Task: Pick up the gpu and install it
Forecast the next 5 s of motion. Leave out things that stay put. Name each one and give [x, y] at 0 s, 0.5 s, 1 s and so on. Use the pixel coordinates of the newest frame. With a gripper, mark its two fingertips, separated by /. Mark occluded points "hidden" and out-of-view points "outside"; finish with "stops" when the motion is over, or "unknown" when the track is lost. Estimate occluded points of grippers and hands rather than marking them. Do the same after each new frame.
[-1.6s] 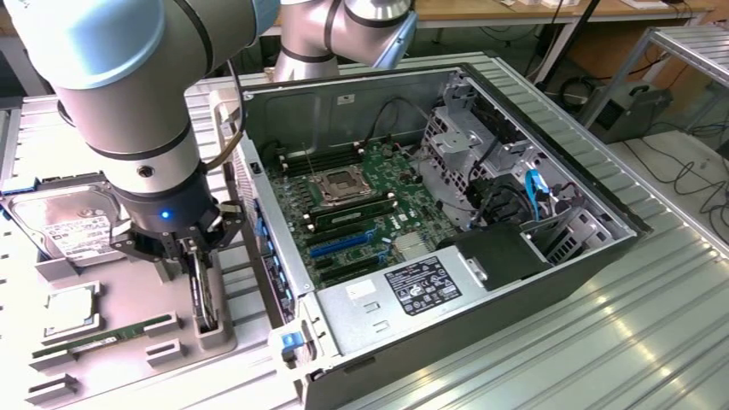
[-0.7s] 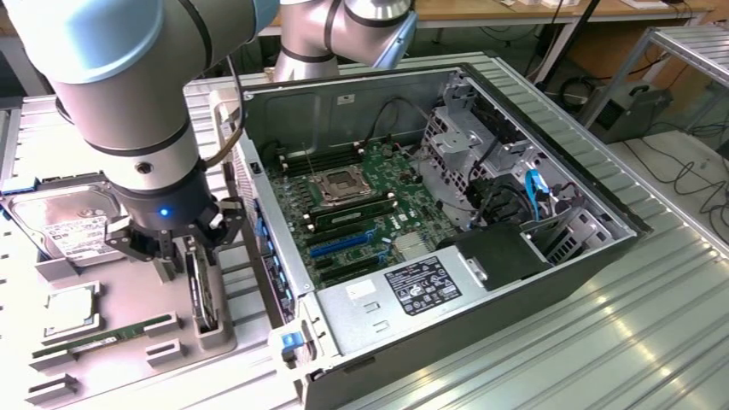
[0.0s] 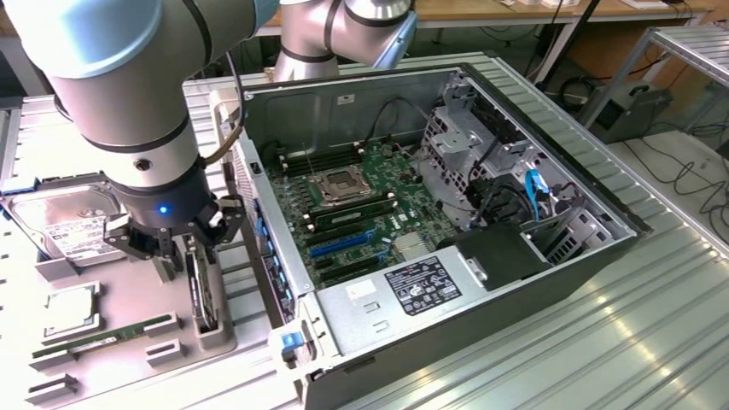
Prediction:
graphics card: [197, 271] [196, 269] [195, 267] [194, 264] [193, 261] [192, 258] stops
gripper: [211, 257]/[182, 263] [204, 259]/[190, 262] [201, 249]/[186, 252] [199, 242]/[183, 246] [198, 240]/[183, 243] stops

